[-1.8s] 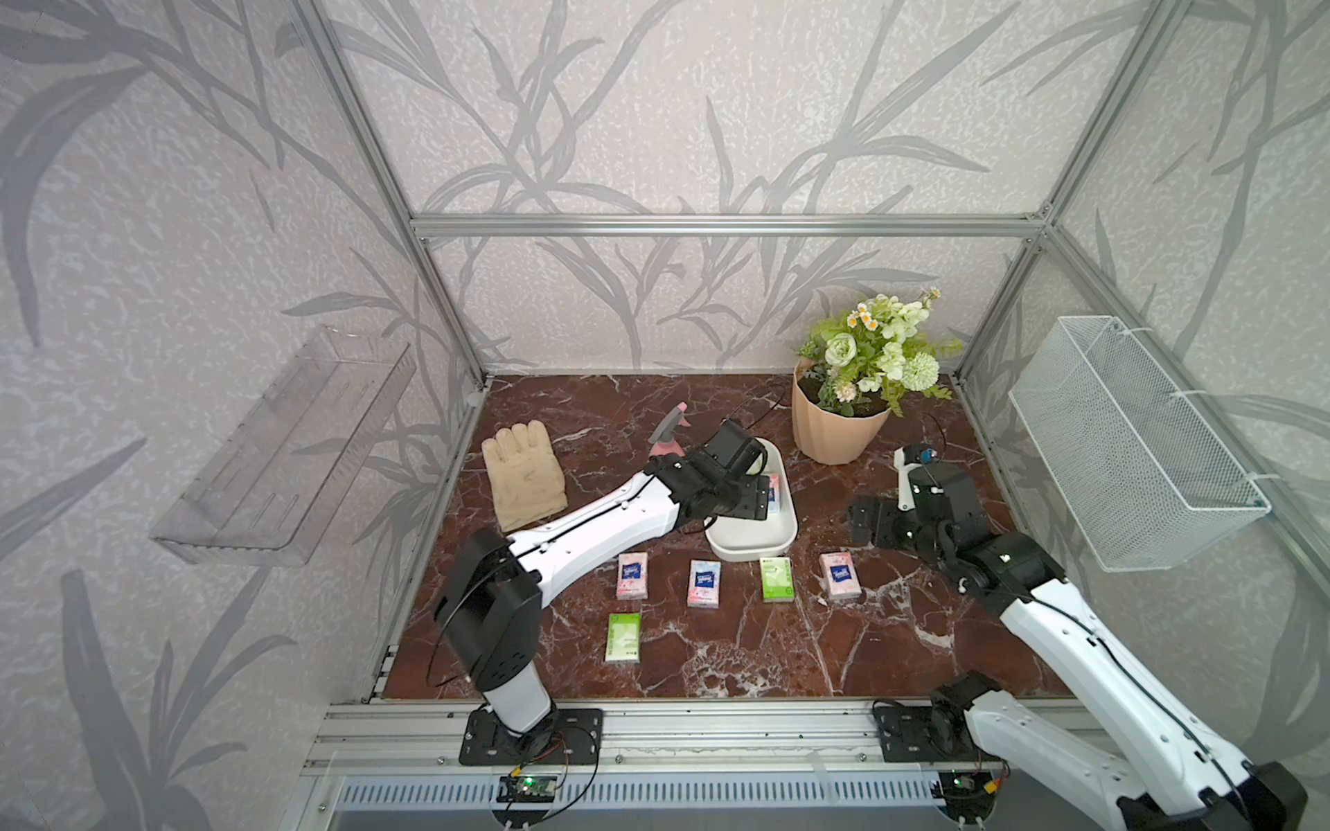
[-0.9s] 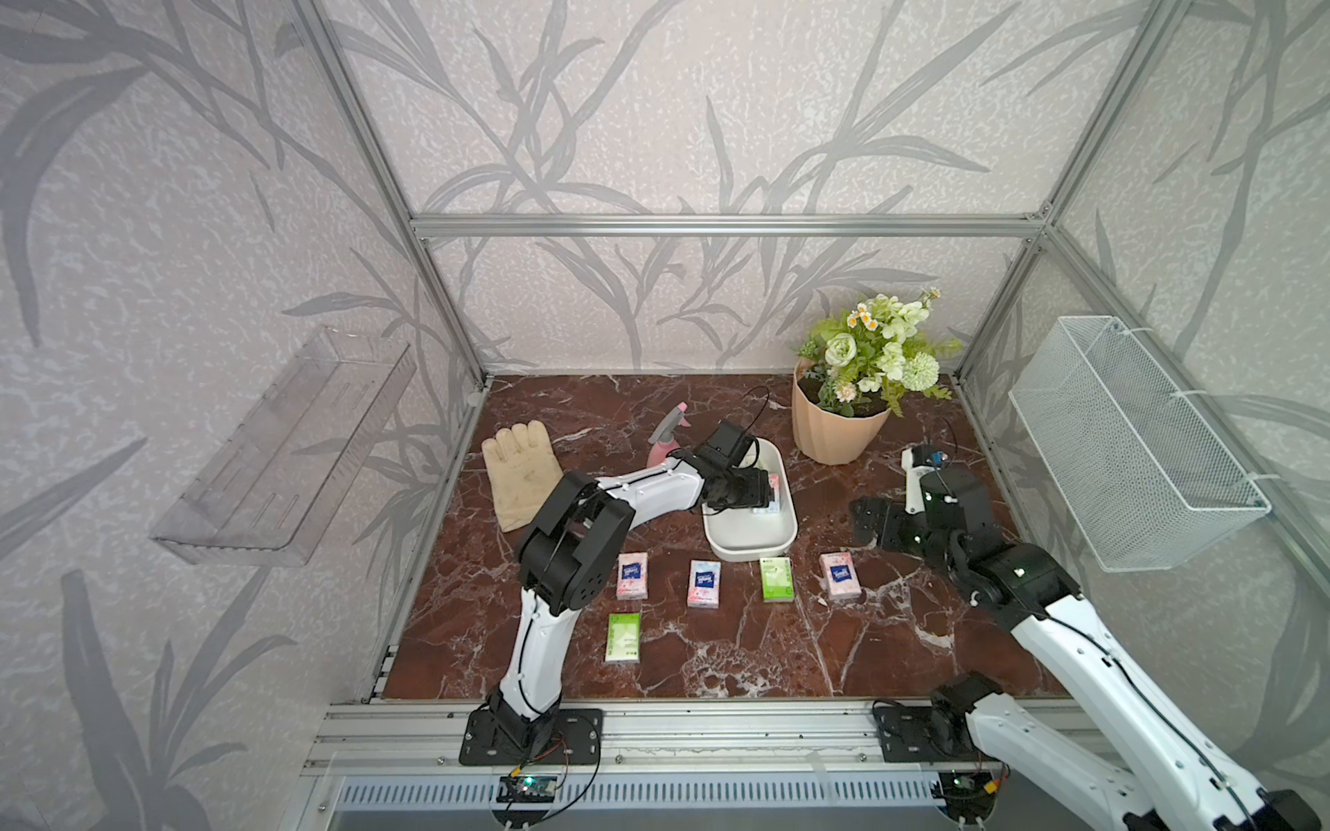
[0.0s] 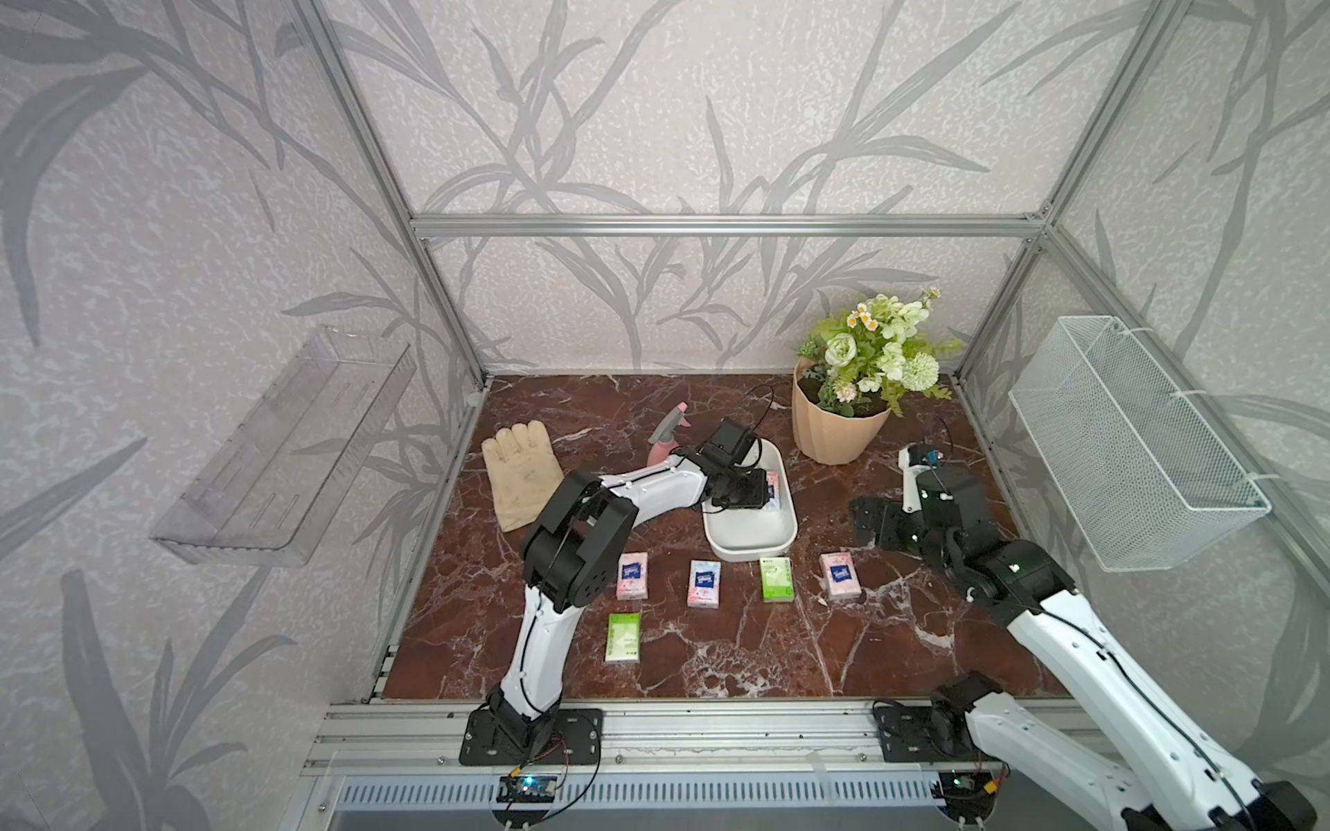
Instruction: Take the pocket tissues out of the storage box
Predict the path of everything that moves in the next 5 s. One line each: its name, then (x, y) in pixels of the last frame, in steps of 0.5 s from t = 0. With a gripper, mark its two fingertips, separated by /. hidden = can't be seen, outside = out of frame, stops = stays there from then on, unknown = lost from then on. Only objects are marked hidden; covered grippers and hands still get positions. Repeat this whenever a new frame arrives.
pink tissue pack: (765, 490) (746, 493) (711, 530) (696, 596) (694, 632) stops
robot's left gripper: (757, 497)/(767, 497) (747, 492)/(755, 491) (703, 540)/(711, 540) (687, 608)/(695, 606) (686, 642)/(694, 640) (689, 652)/(701, 649) (669, 653)/(697, 648) (658, 599)/(699, 601) (626, 525)/(679, 532) (607, 505)/(664, 516) (611, 503)/(666, 518)
robot's right gripper: (853, 504)/(906, 509) (851, 506)/(904, 511) (845, 509)/(896, 514) (838, 511)/(889, 512) (834, 499)/(885, 499) (836, 502)/(887, 501) (836, 501)/(888, 501) (805, 500)/(854, 501) (758, 488)/(802, 485) (736, 468)/(773, 465) (733, 460)/(765, 457)

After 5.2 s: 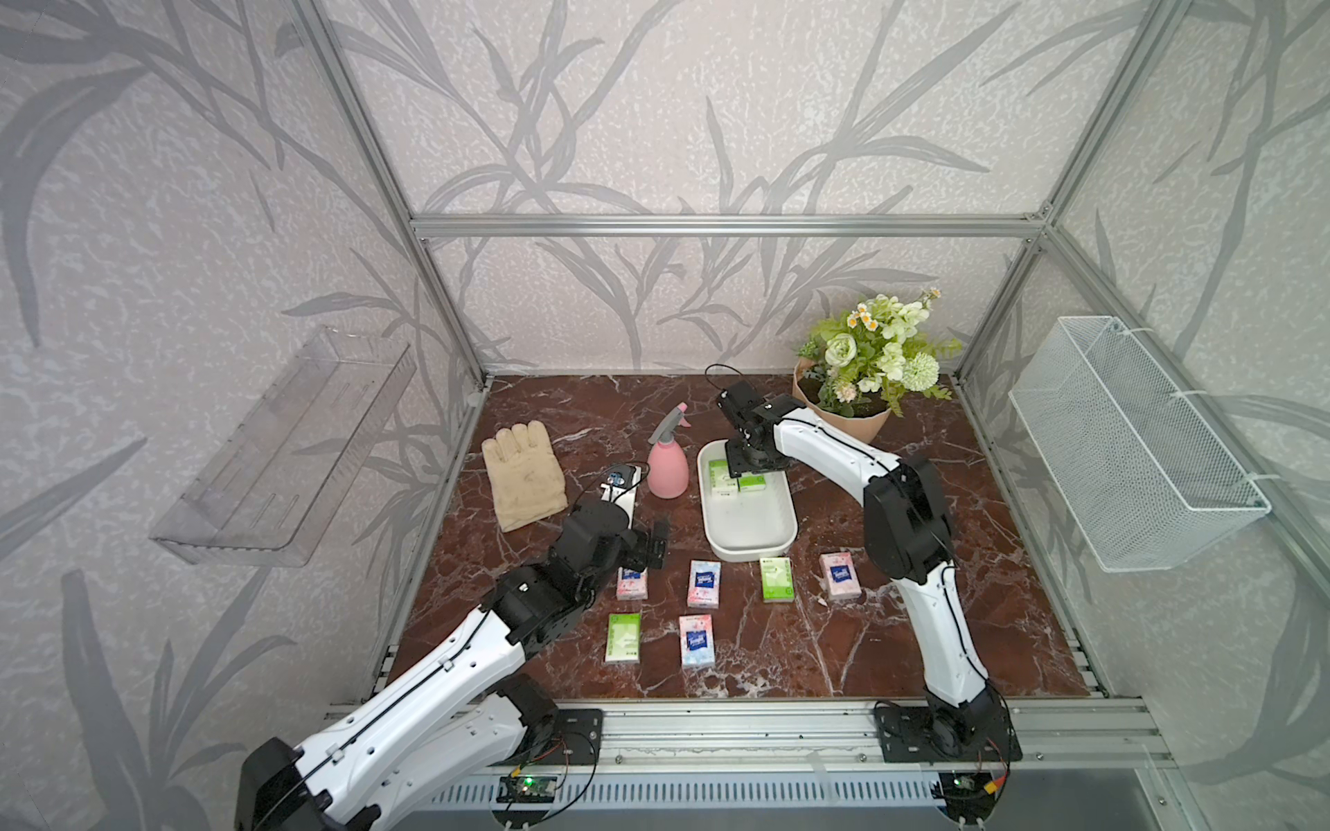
green tissue pack: (750, 472) (750, 474) (751, 476) (753, 475) (756, 470) hidden hidden (785, 629) stops
robot's left gripper: (611, 503)/(667, 518) (614, 504)/(669, 521) (614, 504)/(669, 521) (614, 504)/(669, 521) (616, 501)/(670, 520) (623, 507)/(676, 530) (629, 512)/(679, 538) stops
robot's right gripper: (736, 462)/(767, 458) (734, 469)/(767, 464) (730, 471)/(764, 466) (733, 476)/(759, 472) (739, 472)/(765, 468) (762, 508)/(791, 506) (784, 604)/(815, 604) (769, 633)/(798, 634) (765, 642)/(797, 643) (755, 607)/(803, 607) (742, 510)/(787, 513)

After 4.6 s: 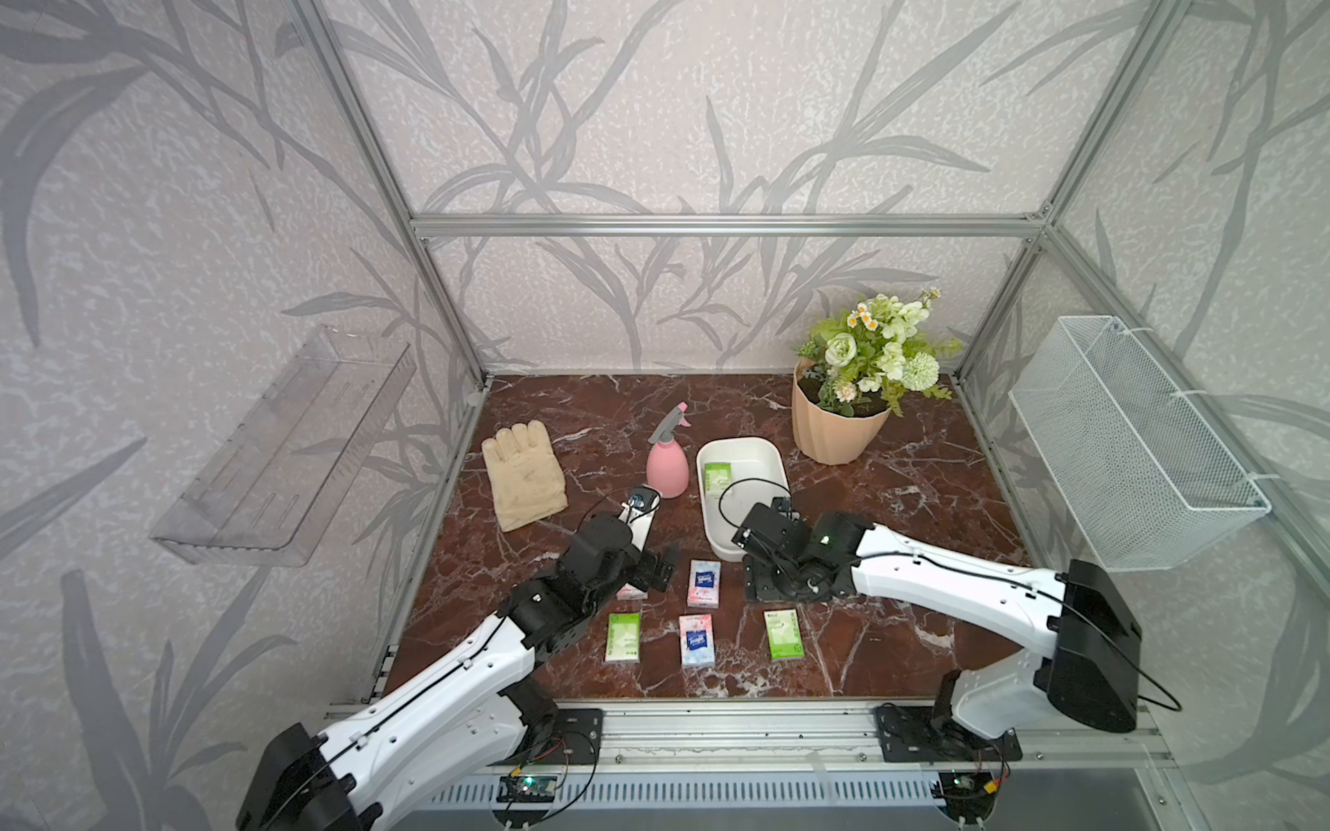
green tissue pack: (717, 482) (717, 482) (717, 482) (717, 482) (717, 482) (717, 482) (727, 482) (738, 484) (761, 486) (833, 569) (863, 632)
robot's right gripper: (751, 582)/(799, 583) (734, 494)/(777, 497) (710, 469)/(749, 470) (702, 469)/(735, 470) (714, 468)/(743, 467) (698, 466)/(728, 466) (709, 476)/(739, 473) (717, 481)/(741, 477) (735, 475)/(761, 471) (815, 560)/(844, 557) (849, 632)/(878, 633)

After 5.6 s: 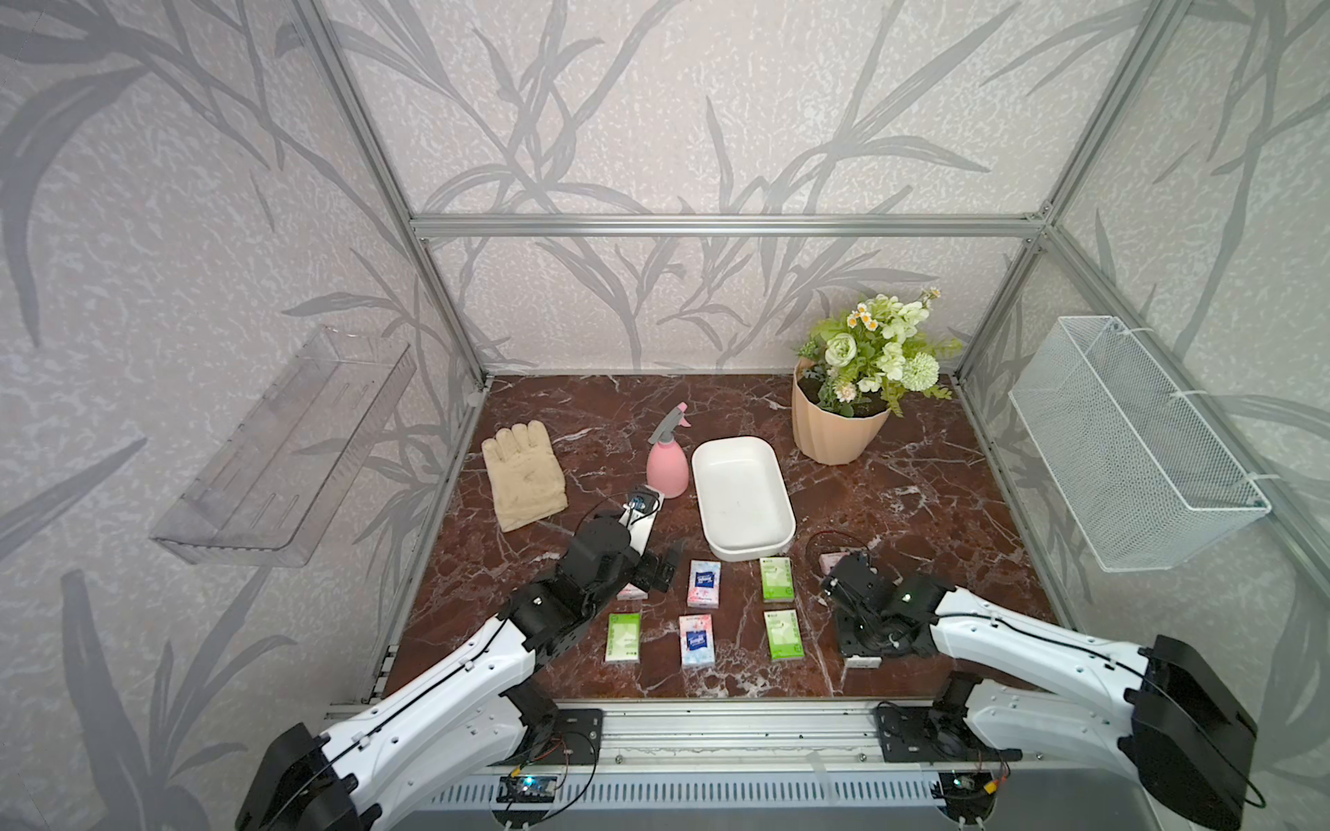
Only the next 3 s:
robot's left gripper: (634, 516)/(683, 542) (631, 518)/(681, 543) (589, 504)/(645, 511) (511, 497)/(567, 481) (491, 505)/(546, 487) (507, 513)/(560, 498) (522, 490)/(574, 483)
robot's right gripper: (838, 637)/(870, 637) (842, 602)/(893, 606) (870, 530)/(930, 541) (893, 503)/(947, 516) (876, 486)/(926, 491) stops

